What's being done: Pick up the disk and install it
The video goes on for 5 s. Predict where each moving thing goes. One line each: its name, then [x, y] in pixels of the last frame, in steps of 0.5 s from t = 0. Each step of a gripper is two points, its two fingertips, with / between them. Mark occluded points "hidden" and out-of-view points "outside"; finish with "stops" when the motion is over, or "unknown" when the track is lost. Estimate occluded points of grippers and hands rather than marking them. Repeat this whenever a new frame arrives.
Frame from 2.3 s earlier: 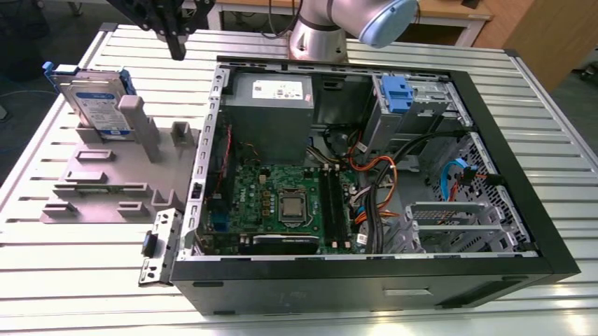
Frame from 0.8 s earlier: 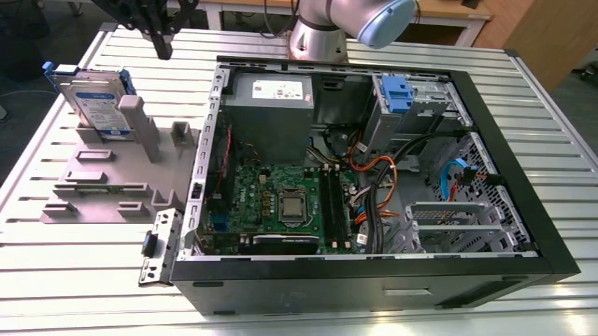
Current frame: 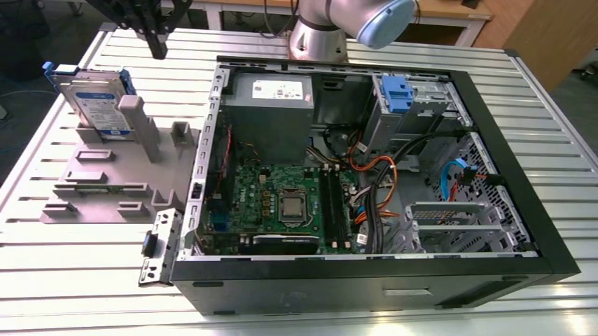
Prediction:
gripper: [165, 56]/[165, 56] [162, 56]/[161, 56] [160, 56]/[160, 56] [160, 56]/[160, 56] [160, 56]/[159, 56] [156, 55]/[155, 55] [149, 55]/[148, 55] [145, 54]/[144, 54] [140, 54]/[140, 54] [136, 54]/[136, 54] [133, 54]/[133, 54]

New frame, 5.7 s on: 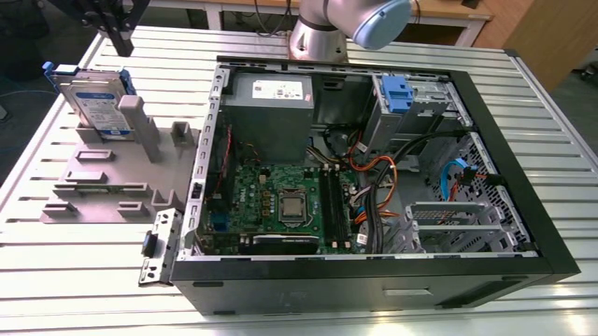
gripper: [131, 53]/[130, 53] [129, 53]/[128, 53] [127, 53]/[127, 53] [127, 52]/[126, 52] [127, 52]/[126, 52] [124, 52]/[124, 52] [114, 52]/[114, 52] [103, 51]/[102, 51] [94, 52]/[94, 52] [91, 52]/[91, 52] [88, 52]/[87, 52]

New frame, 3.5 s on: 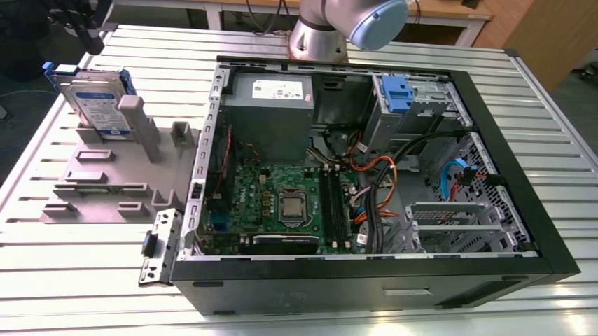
gripper: [103, 51]/[102, 51] [94, 52]/[94, 52] [91, 52]/[91, 52] [88, 52]/[87, 52] [83, 54]/[83, 54] [76, 55]/[76, 55] [67, 54]/[67, 54] [61, 52]/[61, 52] stops

